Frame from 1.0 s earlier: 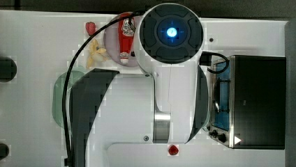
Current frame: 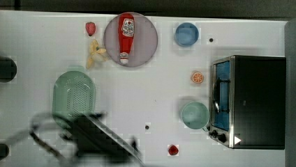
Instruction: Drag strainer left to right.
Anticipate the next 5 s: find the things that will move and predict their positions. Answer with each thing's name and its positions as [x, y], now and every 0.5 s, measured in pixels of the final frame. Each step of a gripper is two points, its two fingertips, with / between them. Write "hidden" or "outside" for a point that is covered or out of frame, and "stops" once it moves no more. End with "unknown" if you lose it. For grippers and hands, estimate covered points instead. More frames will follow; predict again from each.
green oval strainer: [74, 100] [74, 100] [74, 100] [74, 100] [74, 100] [78, 103] [89, 102] [104, 100] [118, 98] [130, 97] [148, 98]
gripper: [128, 147]/[96, 121] [81, 129]/[62, 112] [64, 122]/[56, 101] [74, 112]/[71, 93] [83, 110]/[81, 92] [91, 115]/[90, 96] [104, 112]/[104, 94] [117, 108]/[118, 89] [130, 108]/[132, 89] [143, 107]/[145, 89] [158, 108]/[159, 90]

